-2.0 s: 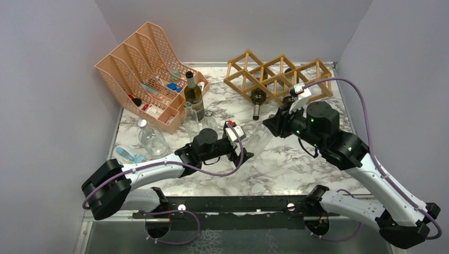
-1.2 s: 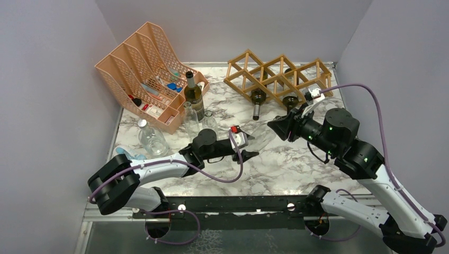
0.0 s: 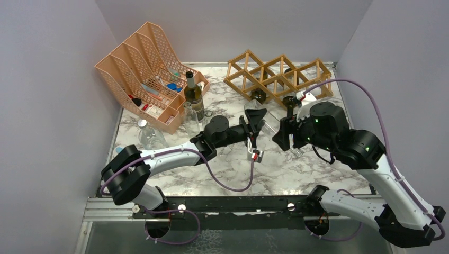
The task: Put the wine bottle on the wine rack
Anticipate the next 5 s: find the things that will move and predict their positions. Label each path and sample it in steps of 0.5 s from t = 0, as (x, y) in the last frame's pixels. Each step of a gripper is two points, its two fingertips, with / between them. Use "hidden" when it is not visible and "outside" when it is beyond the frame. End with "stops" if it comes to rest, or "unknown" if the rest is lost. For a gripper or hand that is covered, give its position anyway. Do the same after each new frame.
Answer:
clear glass bottle: (271, 126) (270, 126) (271, 124) (278, 115) (279, 111) (280, 106) (279, 101) (278, 96) (277, 90) (275, 86) (275, 85)
robot's left gripper: (267, 111)/(265, 121) (268, 113)/(265, 122) (269, 112)/(266, 122) (269, 107)/(267, 125) (246, 97)/(259, 119) (226, 100)/(246, 117) (217, 105)/(237, 121) (214, 104)/(234, 121) (215, 106)/(235, 122) stops
robot's right gripper: (274, 137)/(289, 131) (273, 145)/(287, 139) (274, 143)/(286, 138) (281, 135)/(294, 132) (284, 130)/(298, 129) (279, 126)/(293, 125) (278, 118)/(291, 119) (274, 109)/(286, 111) (274, 100)/(285, 103) (273, 91)/(284, 95) (270, 91)/(284, 95)

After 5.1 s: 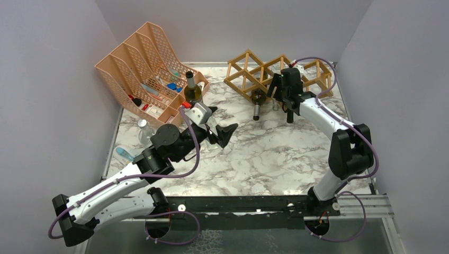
clear glass bottle: (210, 131) (210, 131) (210, 131) (210, 131) (210, 131) (210, 131) (214, 130) (236, 130) (252, 138) (255, 143) (257, 143)
robot's left gripper: (218, 108)/(237, 124) (213, 106)/(234, 119) (189, 99)/(214, 105) (161, 97)/(188, 98) (164, 98)/(191, 99) (166, 98)/(193, 99) (167, 99)/(194, 100) (210, 115)/(231, 127) (242, 136)/(251, 157) (253, 138)/(258, 158) (258, 143)/(260, 157)
robot's right gripper: (270, 92)/(285, 96) (274, 83)/(289, 86) (236, 116)/(246, 107) (211, 129)/(219, 118) (203, 121)/(211, 112) (202, 120)/(209, 111) (206, 120)/(210, 115) (237, 113)/(241, 109) (257, 122)/(262, 117) (260, 132)/(264, 126) (261, 135)/(265, 129)

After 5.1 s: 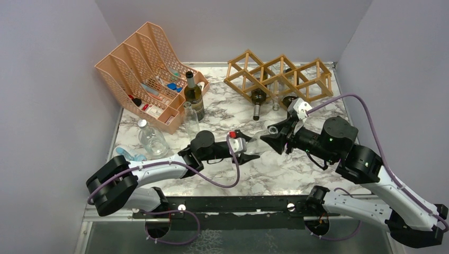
clear glass bottle: (257, 143) (267, 132) (270, 126) (273, 124) (271, 126) (270, 126) (276, 120) (290, 109) (300, 110) (306, 113) (310, 113)
robot's left gripper: (258, 142)/(260, 154) (260, 121)/(263, 135) (269, 105)/(269, 115) (272, 112)/(269, 120) (271, 114)/(267, 123) (270, 115)/(265, 124) (269, 110)/(264, 125) (258, 93)/(260, 114) (238, 60)/(255, 81) (237, 82)/(254, 97) (225, 85)/(244, 97)
robot's right gripper: (261, 136)/(266, 128) (275, 125)/(288, 115) (282, 124)/(298, 119) (270, 136)/(286, 130) (267, 138)/(281, 134) (264, 139)/(280, 134) (267, 137)/(280, 133) (282, 107)/(296, 107) (294, 120)/(307, 121) (302, 125)/(315, 128) (303, 120)/(316, 124)

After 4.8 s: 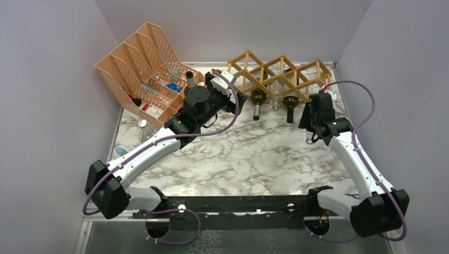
clear glass bottle: (310, 114) (310, 110) (310, 105) (309, 96) (309, 88) stops
robot's left gripper: (227, 83)/(246, 96) (224, 86)/(243, 98) (224, 86)/(244, 98) (224, 86)/(244, 98) (224, 86)/(243, 99) (224, 86)/(243, 99) (223, 87)/(243, 100) (215, 81)/(237, 91) (187, 70)/(214, 77) (159, 73)/(188, 74) (147, 78)/(175, 74)
robot's right gripper: (304, 123)/(317, 126) (304, 117)/(316, 120) (303, 111)/(316, 114) (303, 103)/(315, 104) (305, 95)/(316, 95) (303, 93)/(317, 93) (305, 89)/(321, 90) (289, 89)/(299, 89) (234, 110)/(243, 104) (188, 117)/(200, 108) (181, 110)/(188, 104)

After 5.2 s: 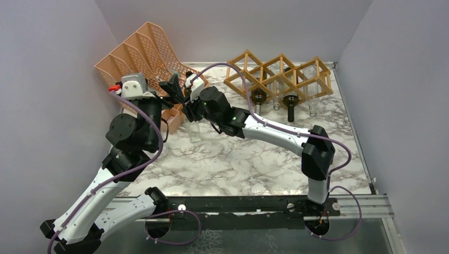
clear square glass bottle: (192, 123) (195, 125) (203, 126) (237, 124) (261, 124) (258, 126) (256, 124) (255, 120) (260, 120) stops
robot's left gripper: (148, 78)/(176, 74) (150, 78)/(178, 75) (153, 78)/(181, 75) (197, 79)/(221, 91) (242, 110)/(249, 134) (252, 123)/(255, 145) (254, 126)/(256, 139) (252, 116)/(254, 130) (252, 101)/(254, 115) (259, 102)/(258, 114) (258, 102)/(257, 112)
robot's right gripper: (181, 110)/(188, 104) (182, 111)/(187, 107) (196, 111)/(201, 108) (239, 106)/(246, 103) (273, 105)/(279, 103) (266, 112)/(272, 108) (261, 113)/(266, 109) (259, 116)/(272, 105) (275, 112)/(289, 105) (261, 122)/(276, 115) (259, 136)/(274, 129)

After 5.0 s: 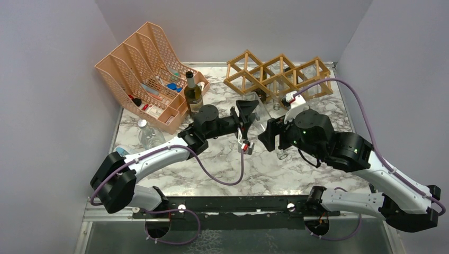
clear square glass bottle: (263, 121) (265, 118) (269, 112) (260, 112) (251, 112) (246, 104) (244, 92) (242, 84) stops
robot's left gripper: (258, 102)/(257, 112) (257, 103)/(255, 114) (246, 90)/(250, 111) (213, 85)/(234, 99) (198, 85)/(222, 94) (198, 86)/(222, 96) (197, 87)/(221, 96) stops
robot's right gripper: (259, 136)/(274, 129) (258, 137)/(271, 132) (266, 126)/(280, 123) (262, 130)/(276, 128) (245, 127)/(258, 126) (240, 114)/(253, 114) (238, 103)/(251, 104) (235, 91)/(247, 93) (236, 84)/(247, 86) (232, 85)/(249, 88) (238, 80)/(256, 83)

